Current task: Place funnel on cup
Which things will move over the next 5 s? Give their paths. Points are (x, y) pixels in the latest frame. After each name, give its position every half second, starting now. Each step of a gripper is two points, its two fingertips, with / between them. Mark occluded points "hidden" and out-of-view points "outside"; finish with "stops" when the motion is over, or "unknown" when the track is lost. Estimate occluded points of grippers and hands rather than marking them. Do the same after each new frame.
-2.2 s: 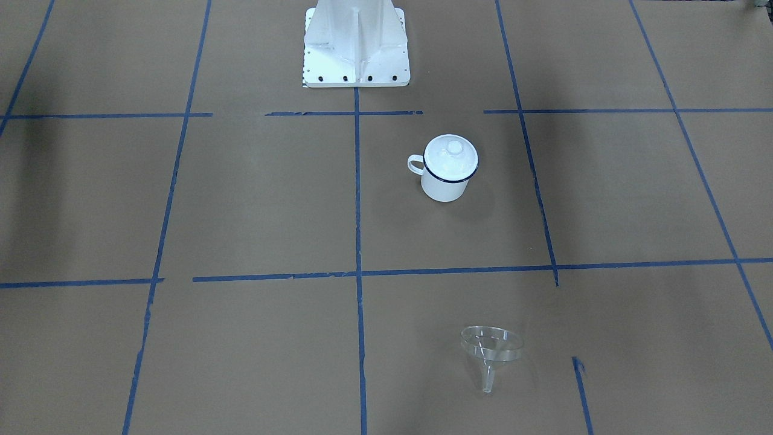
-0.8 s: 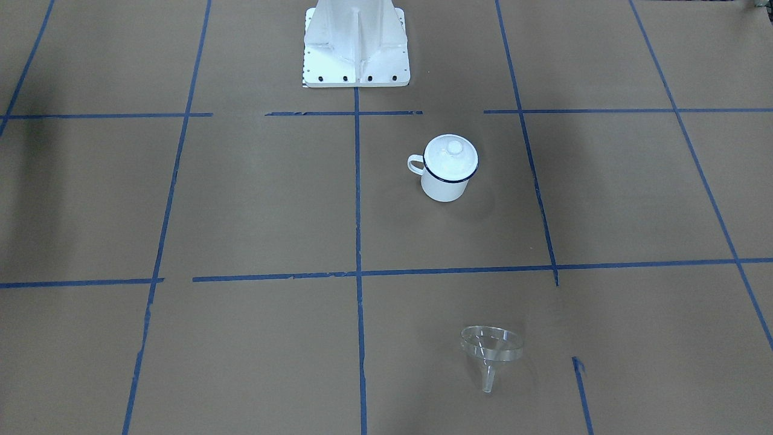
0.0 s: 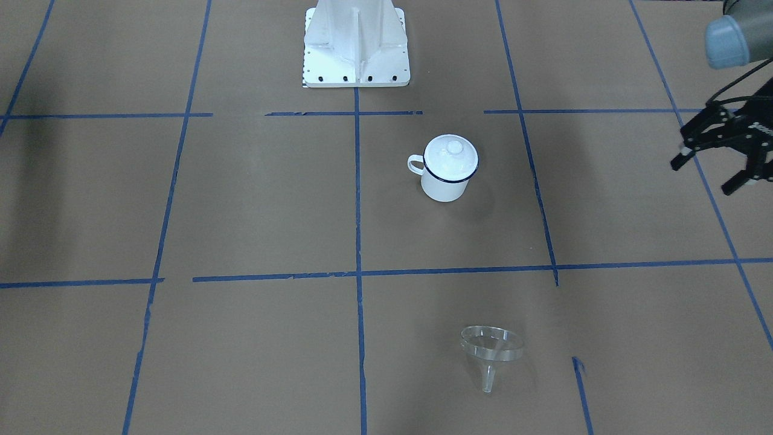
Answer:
white round lid with knob: (451, 156) (451, 156) (451, 156) (451, 156) (451, 156) (451, 156) (451, 156) (476, 148) (501, 141) (525, 134) (517, 147)
robot's left gripper: (726, 192)/(677, 169) (585, 170)/(542, 156) (505, 155)/(460, 153) (486, 152)/(442, 155) (477, 154)/(440, 158) (471, 151)/(439, 154) (463, 152)/(445, 154) (468, 139)/(451, 139) (532, 108)/(514, 105) (540, 131)/(524, 128) (522, 154)/(508, 152)

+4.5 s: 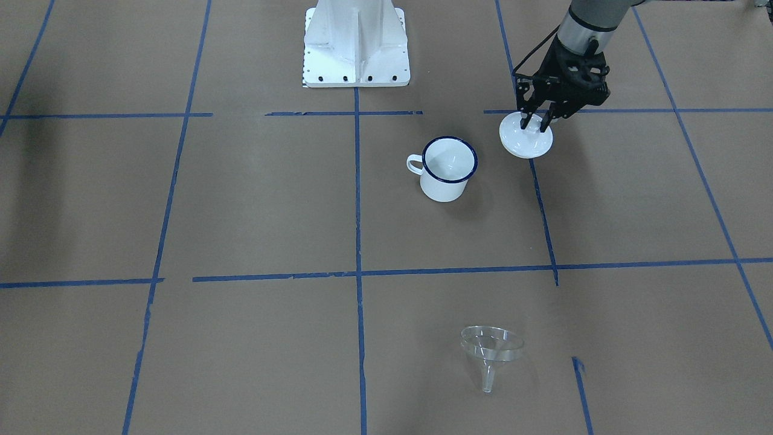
white round lid with knob: (525, 134) (517, 147) (509, 160) (507, 162) (507, 162) (507, 162) hidden hidden hidden hidden hidden
robot's left gripper: (541, 130)/(524, 127) (522, 154)/(508, 152) (520, 157)/(506, 156) (522, 158)/(504, 156) (531, 150)/(493, 147) (513, 178)/(483, 186) (479, 264)/(472, 282) (482, 313)/(482, 337) (493, 338)/(496, 356) (495, 349)/(497, 363) (500, 363)/(501, 364)

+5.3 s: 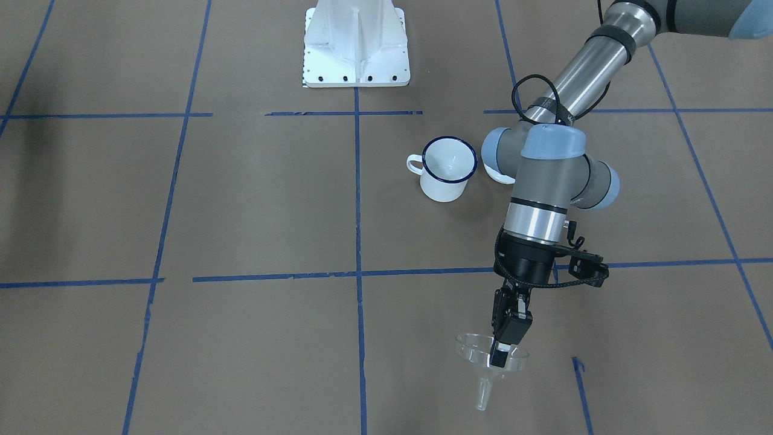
clear funnel: (490, 362) (471, 277) (454, 197) (455, 163) (455, 136) (453, 141) (452, 145) (451, 149) stops
robot's left gripper: (497, 364)/(497, 365) (453, 293)/(452, 294) (433, 196)/(432, 197) (434, 145)/(432, 146) (427, 144)/(425, 145) (423, 148)/(421, 148) (422, 153)/(421, 153) (422, 155)/(421, 155) (428, 157)/(426, 157) (434, 156)/(424, 158) (455, 153)/(413, 156)

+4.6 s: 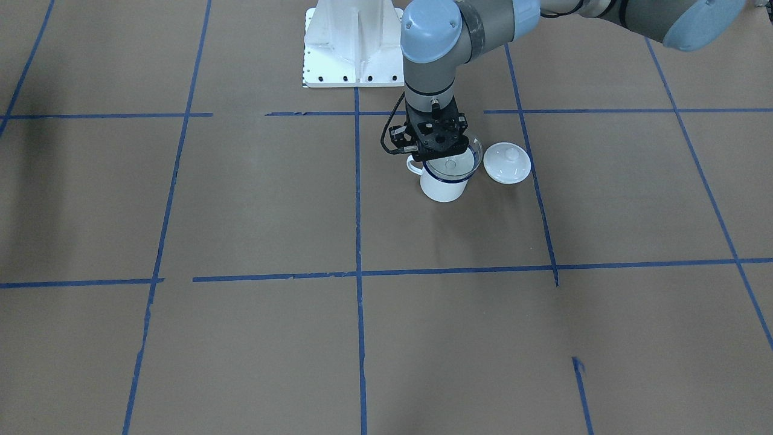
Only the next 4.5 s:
robot's left gripper: (436, 156)/(420, 159) (473, 158)/(427, 158) (620, 183)/(572, 171) outside/(746, 156) outside outside stops

